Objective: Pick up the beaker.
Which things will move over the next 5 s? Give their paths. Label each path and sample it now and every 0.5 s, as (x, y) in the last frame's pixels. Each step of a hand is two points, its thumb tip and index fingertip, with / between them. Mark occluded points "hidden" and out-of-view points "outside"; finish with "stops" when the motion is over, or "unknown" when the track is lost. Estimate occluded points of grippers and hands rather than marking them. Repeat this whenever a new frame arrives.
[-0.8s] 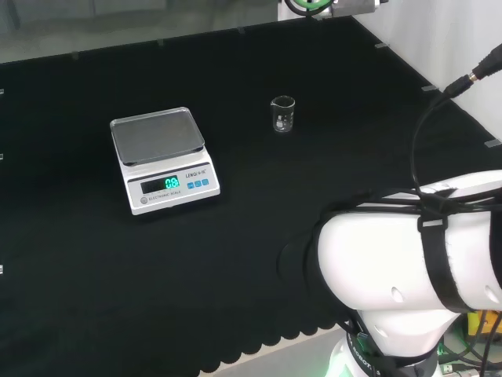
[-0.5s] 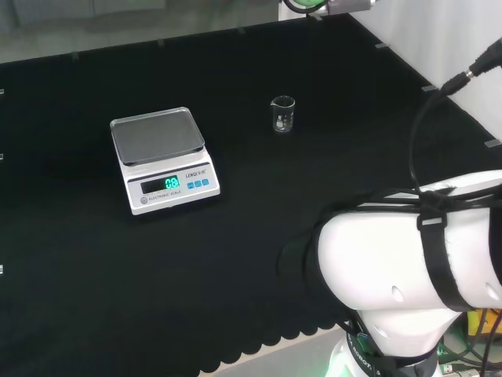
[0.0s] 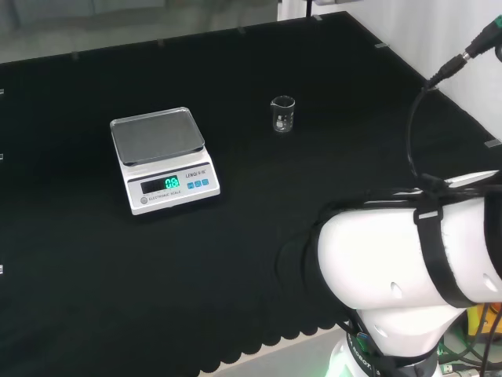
five-fingered robot hand: outside outside (227, 12)/(299, 30) (235, 26)/(300, 42) (245, 44)/(303, 57) (257, 65)/(309, 75) (258, 82)/(307, 90) (260, 100)/(305, 105) (263, 117)/(302, 118) (263, 128)/(293, 124) (261, 128)/(285, 123)

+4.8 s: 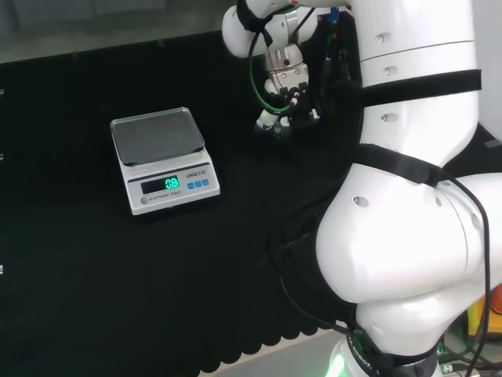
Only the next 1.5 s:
five-fingered robot hand: (260, 129)/(285, 124) (264, 127)/(285, 121) (267, 124)/(285, 118) (271, 123)/(285, 116)

